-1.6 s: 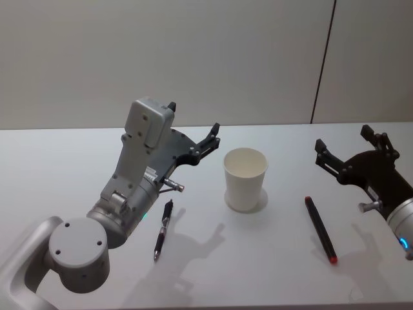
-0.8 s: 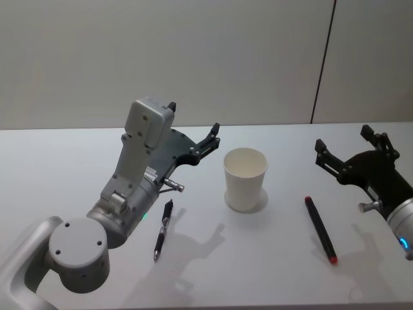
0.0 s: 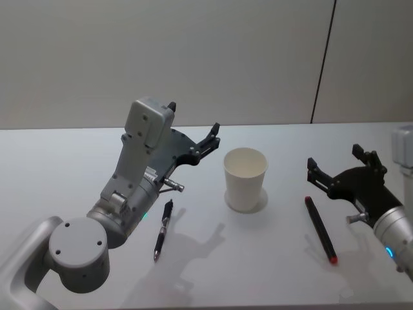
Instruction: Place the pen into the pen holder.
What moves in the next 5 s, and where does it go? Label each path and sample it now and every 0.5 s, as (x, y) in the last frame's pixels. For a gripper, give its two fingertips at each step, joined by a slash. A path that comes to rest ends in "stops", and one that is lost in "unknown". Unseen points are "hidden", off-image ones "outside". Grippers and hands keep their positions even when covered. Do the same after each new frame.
black marker with red ends: (321, 230) (321, 230) (321, 230) (321, 230) (321, 230) (321, 230) (321, 230) (316, 231) (316, 228) (316, 218) (315, 195)
robot's right gripper: (309, 161)/(352, 148) (310, 177)/(352, 166) (308, 192)/(348, 184) (301, 205)/(340, 198) (299, 213)/(337, 207) (298, 219)/(336, 213) (297, 224)/(328, 219) (303, 224)/(316, 221) (307, 223)/(314, 222) (308, 213)/(316, 211) (308, 189)/(315, 187)

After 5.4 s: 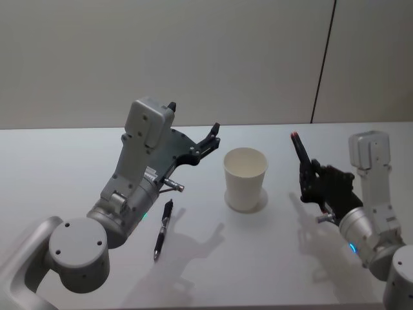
black marker with red ends: (310, 172) (294, 138) (275, 122) (259, 120) (249, 123) (243, 131) (238, 145) (236, 158) (239, 163) stops
robot's right gripper: (302, 166)/(310, 164) (287, 134)/(294, 131) (268, 118)/(275, 114) (249, 118)/(256, 114) (240, 121)/(247, 117) (234, 122)/(241, 118) (231, 126)/(238, 121) (224, 129)/(240, 119) (217, 133)/(247, 113) (225, 129)/(260, 109) (260, 123)/(298, 109)

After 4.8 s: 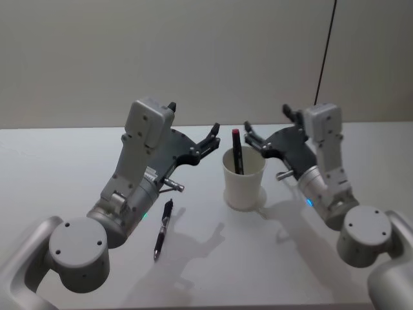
robot's left gripper: (171, 109)/(213, 130) (171, 109)/(213, 130) (171, 109)/(213, 130) (171, 109)/(212, 130) (164, 123)/(205, 140) (154, 148)/(194, 158) (151, 176)/(189, 183) (149, 199)/(186, 206) (147, 214)/(184, 222) (146, 222)/(183, 231) (144, 228)/(180, 238)
robot's right gripper: (243, 125)/(280, 108) (278, 127)/(318, 114) (302, 140)/(345, 129) (312, 145)/(356, 134) (315, 147)/(359, 136) stops

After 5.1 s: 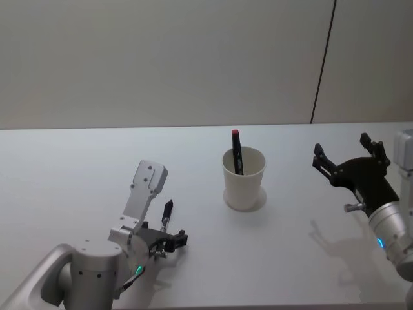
black and silver click pen: (163, 230) (163, 230) (161, 229) (159, 229) (153, 211) (154, 181) (170, 158) (186, 135) (202, 118) (210, 121) (213, 122)
robot's left gripper: (143, 229)/(179, 239) (148, 232)/(169, 237) (153, 236)/(159, 237) (152, 237)/(158, 238) (146, 218)/(152, 220) (142, 186)/(149, 188) (150, 153)/(157, 156) (169, 132)/(175, 135) (189, 128)/(194, 133) (196, 131)/(201, 136) (198, 131)/(203, 137)
robot's right gripper: (316, 147)/(360, 137) (316, 147)/(360, 137) (316, 147)/(360, 137) (316, 147)/(360, 137) (316, 147)/(360, 137) (316, 147)/(360, 137) (316, 147)/(360, 137) (316, 147)/(360, 137) (316, 147)/(360, 137) (316, 147)/(360, 137) (303, 149)/(345, 136)

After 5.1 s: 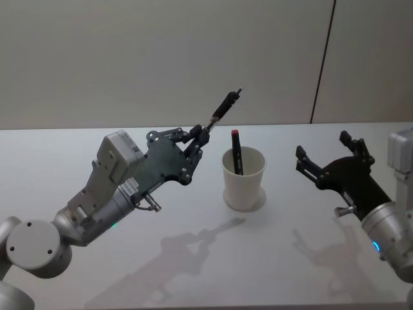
robot's right gripper: (298, 150)/(340, 135) (276, 148)/(316, 132) (264, 141)/(300, 128) (246, 141)/(279, 130) (235, 136)/(266, 126) (230, 125)/(261, 119) (221, 120)/(252, 118) (214, 108)/(245, 110) (214, 97)/(245, 102) (213, 99)/(232, 102) (212, 106)/(218, 106)

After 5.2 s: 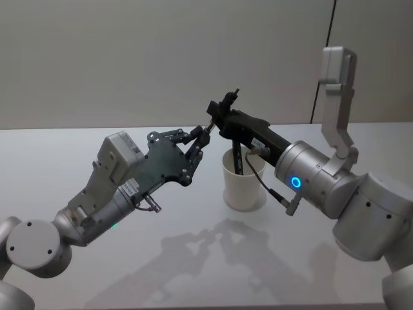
black and silver click pen: (212, 123) (212, 124) (212, 123) (212, 121) (228, 112) (252, 102) (246, 110) (241, 128) (236, 152) (232, 171) (232, 171)
robot's left gripper: (198, 132)/(204, 138) (198, 130)/(205, 138) (192, 121)/(214, 145) (186, 117)/(219, 152) stops
robot's right gripper: (211, 106)/(217, 107) (209, 106)/(215, 107) (210, 104)/(215, 104) (212, 101)/(217, 101) (227, 93)/(233, 93) (250, 83)/(257, 83) (247, 87)/(254, 85) (235, 101)/(242, 99) (233, 114)/(244, 110) (225, 119)/(254, 110) (222, 120)/(263, 107)

